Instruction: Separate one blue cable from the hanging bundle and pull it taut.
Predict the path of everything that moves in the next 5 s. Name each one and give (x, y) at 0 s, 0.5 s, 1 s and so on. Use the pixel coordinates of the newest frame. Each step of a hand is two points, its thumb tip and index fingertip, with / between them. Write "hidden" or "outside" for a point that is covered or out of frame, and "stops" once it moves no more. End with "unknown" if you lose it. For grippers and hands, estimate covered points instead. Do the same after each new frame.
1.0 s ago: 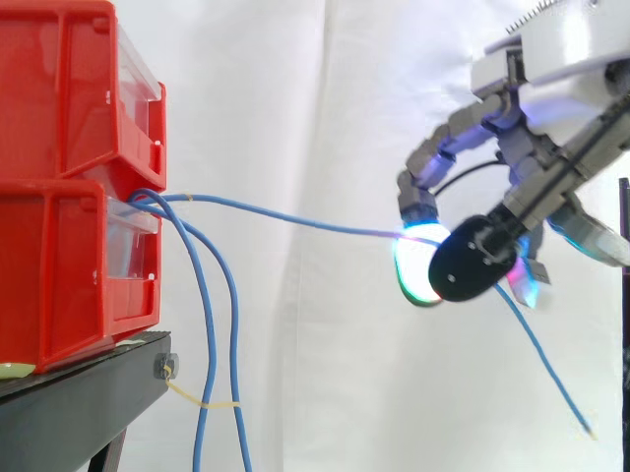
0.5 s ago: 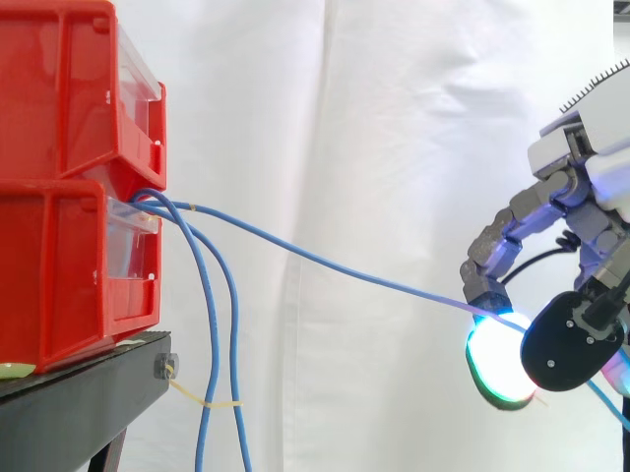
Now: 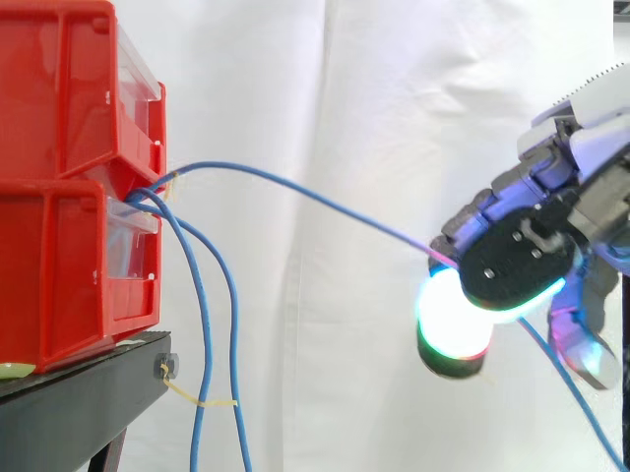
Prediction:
blue cable: (398, 235) (395, 251) (392, 267) (390, 283) (390, 281) (390, 279) (388, 281) (384, 291) (384, 286) (381, 273) (380, 269)
robot hand with glowing fingertips: (478, 297)/(454, 348) (494, 311)/(470, 369) (509, 326)/(486, 390) (524, 340)/(502, 411) (536, 340)/(515, 418) (549, 339)/(527, 425) (546, 334)/(534, 429) (522, 323)/(532, 431) (524, 325)/(530, 429) (515, 314)/(521, 415) (511, 310)/(517, 408)

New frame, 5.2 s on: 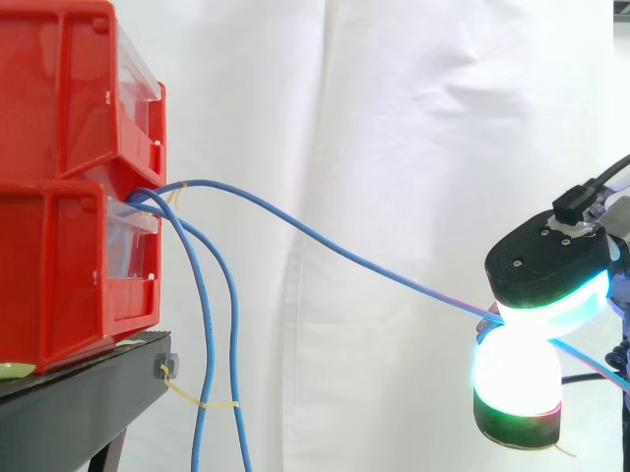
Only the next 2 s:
blue cable: (380, 269) (372, 219) (372, 224) stops
robot hand with glowing fingertips: (510, 311)/(517, 407) (492, 256)/(500, 344) stops

